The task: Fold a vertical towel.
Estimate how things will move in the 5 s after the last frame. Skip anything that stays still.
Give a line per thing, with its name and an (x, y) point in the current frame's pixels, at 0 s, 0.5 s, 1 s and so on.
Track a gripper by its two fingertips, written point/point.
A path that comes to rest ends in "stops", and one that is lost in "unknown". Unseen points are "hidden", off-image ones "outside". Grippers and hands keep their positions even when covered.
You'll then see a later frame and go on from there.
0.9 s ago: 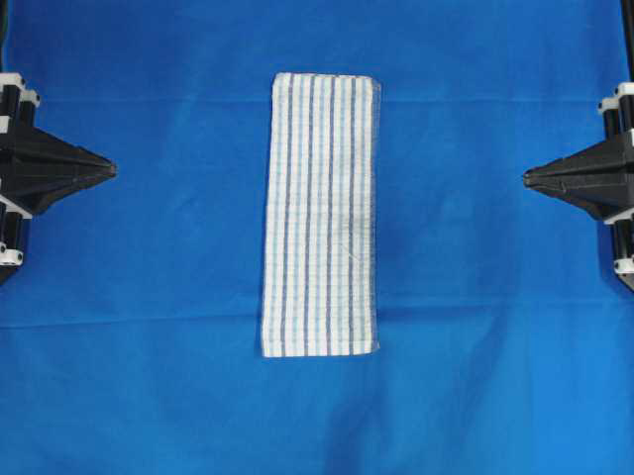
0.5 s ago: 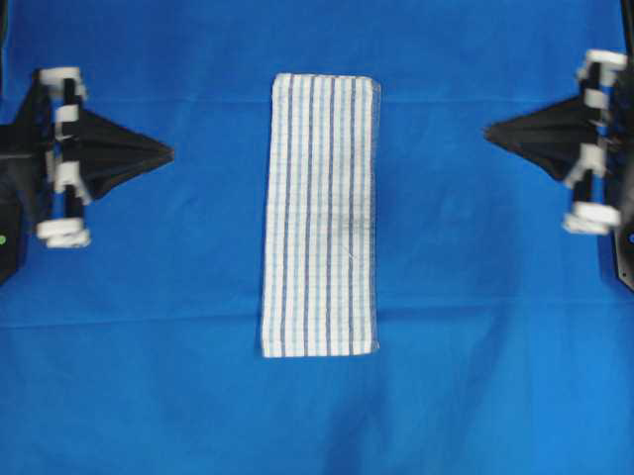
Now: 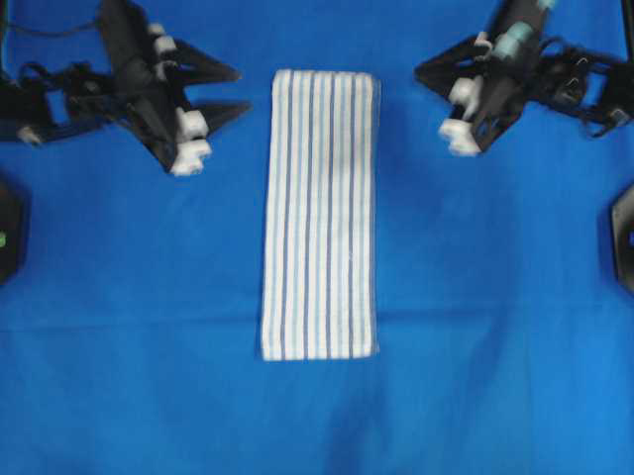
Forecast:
white towel with blue stripes: (321, 216) (321, 216) (322, 206) (323, 195) (324, 180) (326, 174) (326, 206) (324, 231) (323, 239) stops
robot's left gripper: (237, 74)/(253, 113) (260, 56)/(285, 101) (273, 63)/(295, 98) (284, 82)/(289, 89) (279, 43)/(284, 51) (287, 45)/(291, 54) (282, 116)/(285, 126) (279, 212)/(279, 223) (283, 270)/(282, 280) (284, 271)/(283, 282) (283, 275)/(278, 319)
robot's right gripper: (407, 93)/(423, 62) (373, 97)/(398, 52) (362, 99)/(385, 59) (367, 90)/(377, 72) (373, 56)/(385, 38) (379, 39)/(392, 21) (386, 114)/(395, 92) (384, 226)/(387, 202) (376, 278)/(378, 255) (374, 282)/(376, 258) (377, 324)/(378, 268)

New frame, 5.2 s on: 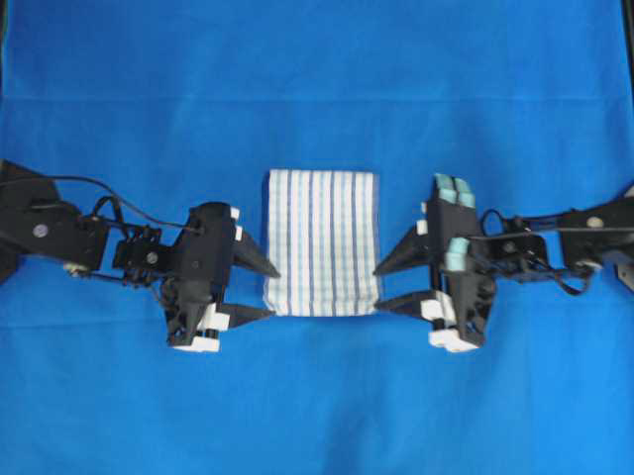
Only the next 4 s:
robot's left gripper: (278, 271)/(271, 317) (239, 223)/(231, 278) (133, 167)/(124, 227) (70, 166)/(62, 223) (76, 167)/(70, 221) stops
robot's right gripper: (378, 322)/(377, 264) (420, 265)/(417, 199) (538, 210)/(531, 135) (559, 195)/(561, 130) (550, 200)/(553, 140) stops

